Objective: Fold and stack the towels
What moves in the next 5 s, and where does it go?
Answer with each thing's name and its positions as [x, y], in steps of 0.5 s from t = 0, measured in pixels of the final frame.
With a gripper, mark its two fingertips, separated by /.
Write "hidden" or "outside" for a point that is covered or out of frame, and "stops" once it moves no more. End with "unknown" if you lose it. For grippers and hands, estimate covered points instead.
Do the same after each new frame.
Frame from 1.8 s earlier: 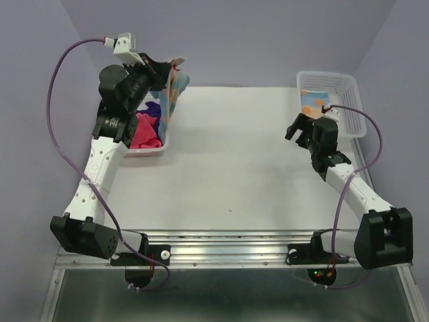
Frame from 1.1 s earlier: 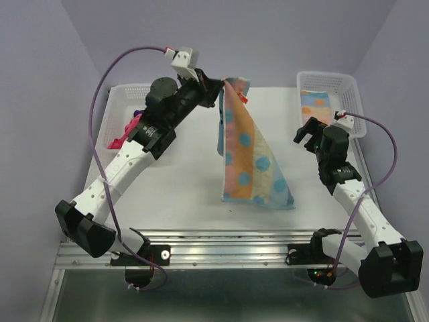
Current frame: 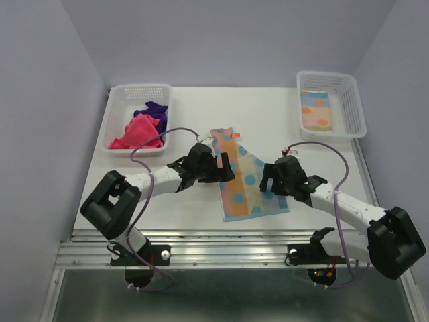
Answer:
striped towel with blue dots: [246, 180] [242, 167] [237, 160] [237, 160] [237, 160] [237, 160] [237, 160] [237, 160] [237, 160] [237, 161] [234, 147]
robot's left gripper: [216, 177]/[234, 176] [218, 157]/[236, 154] [209, 156]/[227, 154] [199, 185]/[218, 182] [200, 193]/[216, 192] [206, 190]/[215, 189] [213, 192]/[213, 192] [213, 192]/[213, 192] [213, 192]/[213, 192] [213, 192]/[213, 192] [216, 163]/[216, 163]
robot's right gripper: [261, 185]/[282, 188] [251, 178]/[272, 180] [253, 173]/[273, 176] [258, 185]/[279, 189] [259, 187]/[280, 191] [260, 188]/[281, 191] [262, 189]/[284, 192] [267, 192]/[280, 194] [268, 193]/[274, 194] [269, 195]/[269, 195] [263, 170]/[263, 170]

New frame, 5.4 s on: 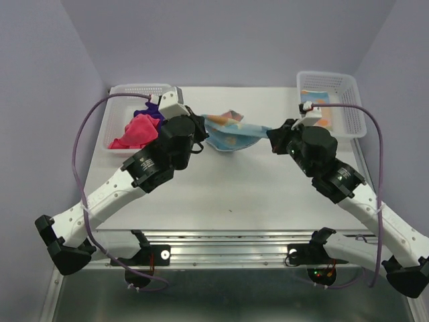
striped towel with blue dots: [232, 131] [225, 135] [218, 127] [219, 129] [220, 143] [221, 160] [220, 148] [221, 145] [221, 149] [221, 156] [221, 161]
robot's left gripper: [202, 117]/[202, 117] [179, 87]/[179, 87] [173, 80]/[173, 80] [171, 94]/[171, 94] [185, 111]/[185, 111] [186, 103]/[186, 103] [187, 93]/[187, 93] [193, 88]/[193, 88] [191, 90]/[191, 90] [190, 120]/[190, 120] [187, 143]/[187, 143]
robot's right gripper: [269, 129]/[269, 129] [270, 94]/[270, 94] [270, 88]/[270, 88] [267, 96]/[267, 96] [278, 112]/[278, 112] [260, 109]/[260, 109] [257, 99]/[257, 99] [256, 90]/[256, 90] [252, 91]/[252, 91] [252, 125]/[252, 125] [249, 149]/[249, 149]

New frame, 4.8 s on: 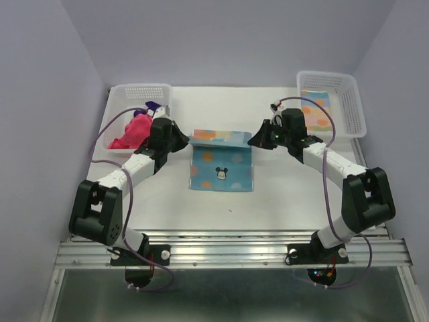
robot's left gripper: [187, 139]/[187, 139] [186, 154]/[186, 154] [187, 167]/[187, 167] [189, 182]/[189, 182] [187, 188]/[193, 185] [183, 165]/[202, 159] [186, 144]/[203, 140] [189, 140]/[197, 138] [193, 139]/[197, 138] [196, 137]/[196, 137] [194, 140]/[194, 140]
robot's right gripper: [249, 142]/[249, 142] [249, 155]/[249, 155] [249, 171]/[249, 171] [249, 183]/[249, 183] [246, 186]/[254, 187] [243, 165]/[261, 166] [244, 147]/[262, 148] [246, 144]/[259, 145] [249, 142]/[254, 143] [249, 141]/[249, 141] [250, 140]/[250, 140]

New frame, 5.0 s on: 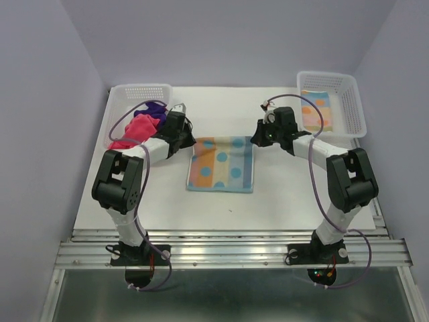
striped towel with blue dots: [221, 164] [221, 171] [221, 177] [220, 178] [221, 179] [221, 180] [221, 180] [221, 180] [221, 180] [240, 179] [277, 174]
robot's left gripper: [194, 140]/[194, 140] [191, 150]/[191, 150] [189, 162]/[189, 162] [190, 168]/[190, 168] [191, 175]/[191, 175] [177, 183]/[194, 177] [173, 182]/[191, 176] [172, 182]/[190, 175] [172, 181]/[190, 175] [171, 180]/[189, 173] [170, 170]/[189, 163]
robot's right gripper: [251, 141]/[251, 141] [251, 154]/[251, 154] [251, 168]/[251, 168] [249, 174]/[249, 174] [249, 183]/[250, 183] [247, 184]/[262, 181] [243, 178]/[261, 180] [242, 181]/[253, 182] [247, 181]/[247, 181] [266, 167]/[266, 167] [297, 155]/[297, 155]

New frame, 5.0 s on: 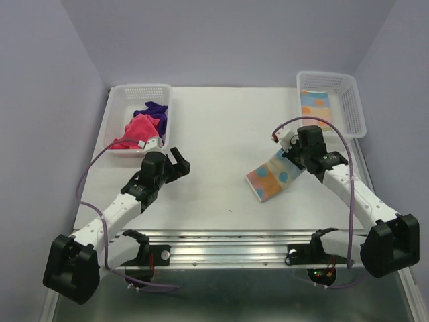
striped towel with blue dots: [276, 175] [303, 166] [326, 156] [322, 139] [320, 128] [317, 122] [315, 116] [315, 113] stops
robot's left gripper: [170, 171]/[189, 164] [168, 158]/[188, 150] [162, 156]/[182, 147] [159, 157]/[178, 148] [155, 158]/[175, 147] [154, 158]/[174, 148] [155, 159]/[174, 149] [158, 157]/[177, 148] [159, 157]/[179, 148] [160, 151]/[180, 141] [154, 139]/[174, 128]
robot's right gripper: [295, 156]/[295, 156] [318, 141]/[318, 141] [336, 126]/[336, 126] [335, 103]/[335, 103] [335, 97]/[335, 97] [329, 100]/[329, 100] [325, 98]/[325, 98] [322, 98]/[322, 98] [319, 102]/[325, 93] [322, 99]/[335, 84] [308, 84]/[331, 71]

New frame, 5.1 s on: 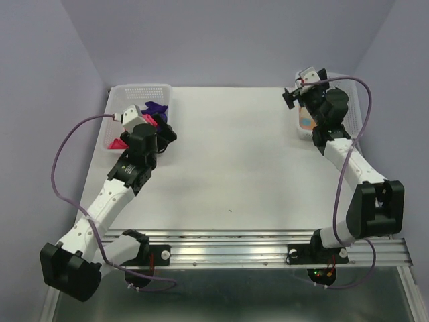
pink towel: [138, 134] [138, 134] [138, 133] [138, 130] [142, 111] [181, 81] [248, 116] [227, 158] stops
robot's left gripper: [149, 138]/[169, 127] [128, 139]/[146, 125] [124, 138]/[137, 127] [133, 125]/[133, 125] [112, 60]/[112, 60] [195, 37]/[195, 37] [212, 95]/[213, 95] [186, 144]/[205, 141] [211, 178]/[230, 177] [217, 174]/[235, 169] [216, 175]/[231, 171]
robot's right gripper: [288, 86]/[311, 73] [263, 120]/[281, 122] [270, 140]/[290, 144] [273, 139]/[293, 143] [278, 135]/[298, 140] [288, 133]/[307, 141] [306, 139]/[326, 151] [280, 152]/[301, 160] [266, 157]/[285, 162] [249, 143]/[267, 147] [250, 142]/[270, 146]

